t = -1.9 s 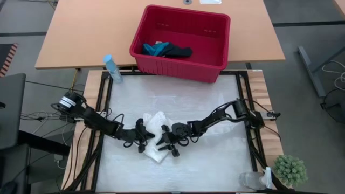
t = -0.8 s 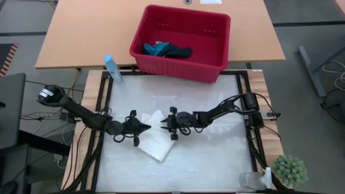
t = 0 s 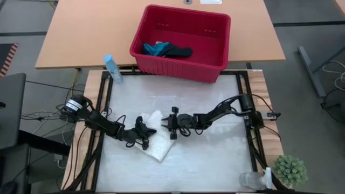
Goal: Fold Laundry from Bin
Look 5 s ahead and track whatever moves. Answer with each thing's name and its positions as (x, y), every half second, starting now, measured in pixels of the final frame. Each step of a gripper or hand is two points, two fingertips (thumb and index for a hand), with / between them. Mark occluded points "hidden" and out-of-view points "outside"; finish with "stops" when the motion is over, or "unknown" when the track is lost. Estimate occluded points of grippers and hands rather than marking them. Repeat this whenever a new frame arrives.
robot's right gripper: (161, 125)/(162, 119) (166, 115)/(167, 110) (169, 124)/(169, 119) (168, 121)/(169, 118) (171, 115)/(172, 111) (170, 110)/(171, 106) (161, 145)/(160, 141) (152, 153)/(152, 149) stops

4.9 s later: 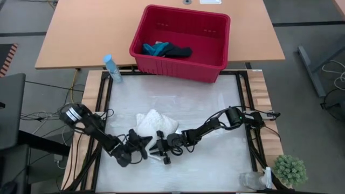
robot's left gripper: (153, 137)/(153, 137) (150, 135)/(150, 135) (150, 135)/(150, 135) (149, 134)/(149, 134) (151, 135)/(151, 135) (151, 134)/(151, 134) (146, 127)/(146, 127) (146, 127)/(146, 127) (148, 131)/(148, 131) (157, 145)/(157, 145) (151, 145)/(151, 145)
robot's right gripper: (153, 153)/(153, 149) (154, 153)/(153, 149) (154, 157)/(153, 153) (155, 160)/(154, 156) (157, 154)/(156, 150) (159, 155)/(158, 151) (155, 155)/(154, 151) (153, 147)/(152, 143) (154, 132)/(154, 128) (157, 136)/(157, 132) (155, 138)/(155, 134)

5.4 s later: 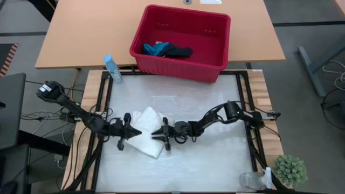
white towel: (149, 133) (149, 133) (149, 133) (146, 129) (136, 117) (129, 108) (129, 107) (129, 102) (129, 100) stops
robot's left gripper: (141, 133)/(141, 133) (144, 127)/(144, 127) (149, 118)/(149, 118) (153, 122)/(153, 122) (136, 107)/(136, 107) (131, 91)/(131, 91) (135, 117)/(135, 117) (127, 118)/(127, 118) (133, 113)/(133, 113) (137, 99)/(137, 99) (145, 67)/(145, 67)
robot's right gripper: (153, 138)/(153, 134) (155, 133)/(154, 128) (194, 125)/(195, 120) (209, 134)/(209, 128) (204, 132)/(205, 127) (205, 132)/(205, 127) (206, 132)/(206, 127) (206, 133)/(207, 128) (205, 126)/(206, 121) (203, 92)/(206, 88) (201, 77)/(203, 74)

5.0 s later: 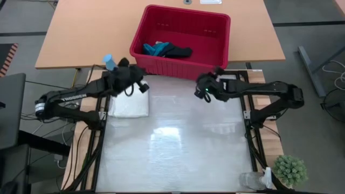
red plastic bin: (181, 44) (181, 44) (181, 44) (181, 49) stops
dark navy cloth: (175, 51) (175, 51) (175, 51) (174, 58) stops
teal cloth: (155, 49) (155, 49) (155, 49) (153, 59) stops
hand on the right: outside outside outside outside outside (205, 155)/(216, 142) (200, 156)/(208, 140) (204, 164)/(211, 150) (205, 176)/(212, 159) (205, 177)/(210, 161) (218, 176)/(226, 168)
robot's left gripper: (145, 67)/(145, 67) (143, 46)/(144, 47) (154, 55)/(154, 56) (158, 71)/(159, 72) (153, 65)/(153, 65) (145, 65)/(146, 66) (146, 71)/(146, 72) (148, 74)/(149, 77) stops
robot's right gripper: (201, 77)/(203, 74) (195, 60)/(198, 57) (198, 64)/(201, 61) (198, 63)/(201, 60) (195, 46)/(198, 44) (193, 21)/(196, 19) (181, 43)/(183, 40) (186, 54)/(189, 49) (188, 69)/(190, 65) (189, 69)/(189, 69) (187, 46)/(187, 46)

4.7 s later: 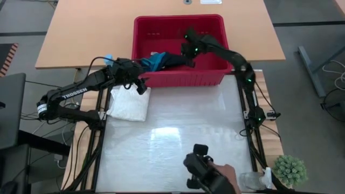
dark navy cloth: (174, 60) (174, 60) (174, 60) (174, 60) (174, 60) (174, 60) (174, 60) (173, 61) (171, 60) (168, 54) (170, 47)
hand on the right: (205, 177)/(209, 162) (226, 176)/(238, 172) (224, 177)/(229, 170) (204, 173)/(207, 165) (183, 177)/(188, 162) (174, 178)/(183, 161) (174, 176)/(188, 161) (177, 180)/(190, 167) (181, 179)/(192, 166) (183, 173)/(194, 160) outside
robot's left gripper: (145, 72)/(149, 77) (146, 72)/(149, 78) (146, 67)/(150, 73) (148, 61)/(152, 66) (144, 46)/(149, 49) (143, 50)/(148, 53) (142, 52)/(148, 55) (142, 53)/(147, 57) (141, 54)/(147, 57) (140, 53)/(146, 57) (137, 50)/(142, 53)
robot's right gripper: (188, 57)/(188, 57) (189, 40)/(189, 38) (188, 39)/(190, 35) (175, 38)/(177, 35) (160, 40)/(162, 38) (163, 55)/(166, 52) (169, 55)/(176, 52) (170, 67)/(176, 64) (176, 70)/(178, 70) (173, 49)/(174, 48) (174, 35)/(174, 35)

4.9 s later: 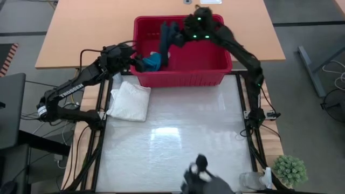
dark navy cloth: (168, 41) (178, 73) (179, 84) (180, 96) (182, 107) (181, 106) (181, 104) (181, 104) (182, 105) (185, 113) (182, 119)
robot's left gripper: (136, 50)/(141, 53) (138, 51)/(143, 54) (149, 60)/(152, 64) (151, 70)/(152, 74) (153, 79)/(153, 83) (166, 93)/(165, 97) (172, 102)/(169, 108) (163, 95)/(160, 102) (161, 99)/(159, 105) (159, 90)/(160, 97) (172, 99)/(171, 107)
robot's right gripper: (173, 35)/(174, 35) (182, 59)/(182, 58) (179, 92)/(181, 87) (191, 104)/(194, 98) (201, 132)/(202, 126) (197, 129)/(197, 124) (194, 129)/(194, 124) (195, 121)/(195, 115) (197, 123)/(197, 120) (188, 111)/(188, 110) (185, 109)/(185, 108)

